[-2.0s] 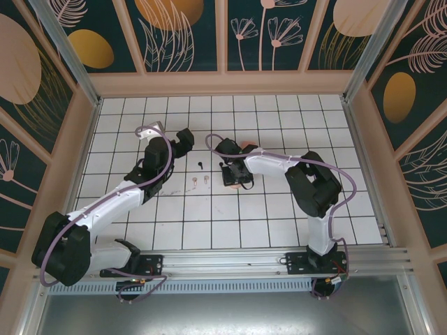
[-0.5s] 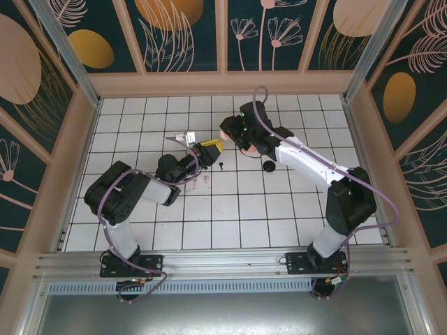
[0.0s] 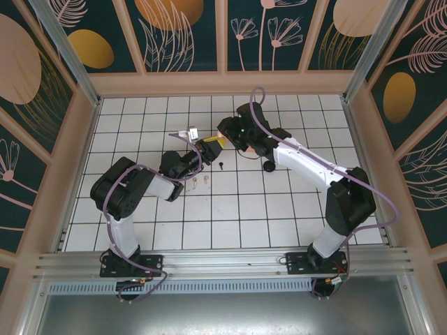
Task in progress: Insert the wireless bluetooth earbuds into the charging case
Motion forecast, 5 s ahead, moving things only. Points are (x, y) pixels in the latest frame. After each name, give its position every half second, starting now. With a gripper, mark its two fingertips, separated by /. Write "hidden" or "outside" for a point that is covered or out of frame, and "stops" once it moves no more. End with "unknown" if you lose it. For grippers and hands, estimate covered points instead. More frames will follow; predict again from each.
round pink charging case: (223, 133) (222, 134) (222, 134) (221, 134) (221, 133) (227, 136) (229, 141) (231, 146) (231, 147) (231, 145) (231, 143)
robot's left gripper: (221, 138)/(224, 139) (221, 137)/(224, 138) (221, 135)/(223, 136) (220, 134)/(222, 135) (220, 134)/(222, 134) (225, 136)/(227, 138) (230, 148)/(232, 149) (231, 149)/(232, 150) (229, 148)/(230, 150) (230, 146)/(231, 148) (231, 144)/(231, 146)
robot's right gripper: (221, 128)/(228, 135) (220, 128)/(227, 136) (220, 127)/(227, 134) (218, 127)/(225, 135) (218, 118)/(230, 131) (251, 126)/(264, 132) (242, 148)/(253, 144) (235, 151)/(244, 148) (243, 150)/(252, 148) (243, 149)/(249, 147) (239, 145)/(244, 143)

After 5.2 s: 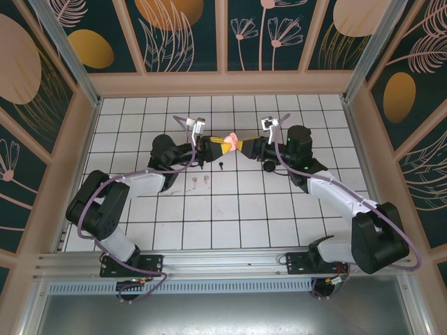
round pink charging case: (230, 142) (230, 141) (233, 140) (238, 138) (240, 138) (232, 142) (228, 144) stops
robot's left gripper: (230, 144)/(230, 145) (230, 143)/(230, 144) (228, 140)/(229, 143) (221, 133)/(227, 140) (225, 135)/(230, 146) (229, 141)/(232, 150) (228, 143)/(230, 150) stops
robot's right gripper: (238, 143)/(242, 141) (235, 141)/(236, 140) (235, 138)/(235, 138) (244, 127)/(244, 127) (248, 136)/(248, 136) (238, 143)/(238, 143) (232, 143)/(232, 143) (232, 144)/(232, 144) stops

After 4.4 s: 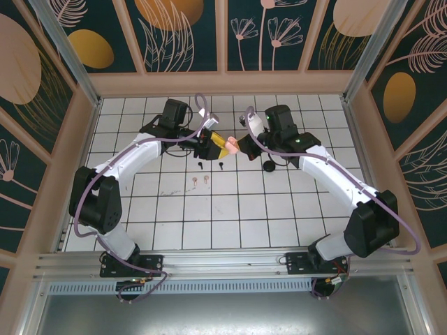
round pink charging case: (232, 145) (230, 145) (229, 146) (220, 139) (206, 128) (191, 117) (173, 111) (153, 106) (137, 102) stops
robot's left gripper: (226, 145)/(227, 152) (227, 146)/(228, 153) (227, 147)/(228, 153) (227, 150)/(227, 152) (225, 143)/(226, 145) (196, 121)/(199, 122) (157, 108)/(160, 108) (141, 105)/(144, 104) stops
robot's right gripper: (238, 143)/(238, 143) (236, 144)/(236, 144) (234, 145)/(234, 144) (233, 145)/(233, 144) (233, 140)/(243, 133) (228, 156)/(239, 153) (196, 167)/(206, 167) (189, 170)/(199, 170) (192, 177)/(201, 177) stops

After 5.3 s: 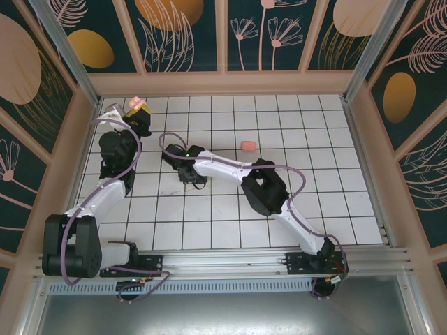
round pink charging case: (138, 104) (139, 104) (141, 104) (151, 107) (172, 122) (199, 136) (217, 136) (223, 133) stops
robot's left gripper: (140, 107)/(143, 106) (141, 107)/(144, 106) (144, 107)/(147, 107) (149, 105)/(152, 105) (173, 125)/(176, 127) (201, 143)/(204, 145) (220, 140)/(222, 143) (225, 135)/(227, 139) stops
robot's right gripper: (192, 178)/(199, 178) (192, 179)/(197, 179) (196, 180)/(199, 180) (209, 154)/(212, 155) (242, 131)/(246, 131) (244, 115)/(247, 115) (236, 117)/(240, 116) (228, 127)/(231, 126) (225, 126)/(228, 125) stops

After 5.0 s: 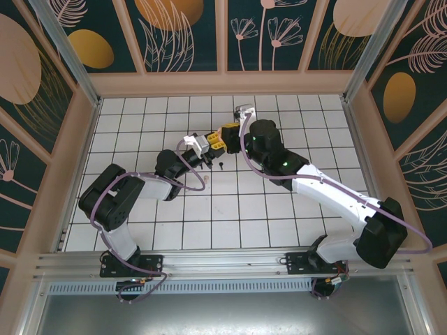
round pink charging case: (223, 133) (223, 133) (223, 133) (222, 132) (221, 132) (219, 131) (209, 128) (185, 126) (166, 126) (159, 125) (158, 125)
pink earbud: hidden hidden hidden hidden hidden hidden (206, 128) (187, 127) (168, 126) (162, 126) (160, 125)
robot's left gripper: (226, 136)/(228, 139) (226, 136)/(228, 140) (226, 136)/(228, 139) (225, 136)/(228, 139) (225, 136)/(227, 139) (222, 133)/(225, 137) (213, 132)/(216, 135) (185, 127)/(189, 129) (167, 127)/(170, 128) (161, 127)/(165, 128) (159, 127)/(163, 127)
robot's right gripper: (224, 127)/(226, 126) (224, 127)/(226, 126) (223, 128)/(225, 127) (221, 131)/(222, 130) (214, 135)/(223, 131) (216, 121)/(234, 116) (234, 119)/(251, 118) (223, 162)/(238, 163) (206, 173)/(219, 173) (201, 176)/(212, 175) (202, 177)/(211, 176)

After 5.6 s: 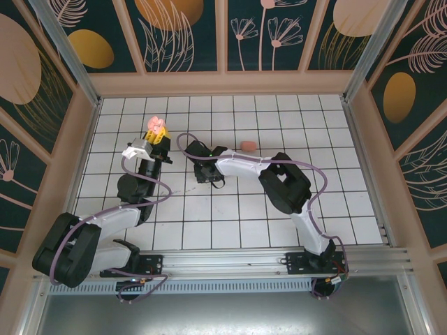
round pink charging case: (156, 124) (158, 125) (160, 125) (173, 127) (191, 131) (210, 134) stops
pink earbud: (158, 125) (160, 125) (162, 126) (175, 128) (193, 132) (212, 135) (213, 135) hidden hidden hidden hidden
robot's left gripper: (159, 127)/(163, 128) (159, 127)/(163, 128) (163, 128)/(166, 129) (174, 128)/(178, 130) (194, 141)/(197, 144) (212, 137)/(214, 141) stops
robot's right gripper: (204, 177)/(211, 176) (206, 177)/(211, 176) (208, 176)/(213, 175) (217, 146)/(221, 146) (228, 117)/(233, 117) (221, 122)/(226, 121) (217, 124)/(221, 122) (215, 127)/(219, 126) (214, 128)/(218, 127) (214, 127)/(218, 126) (216, 124)/(220, 123)

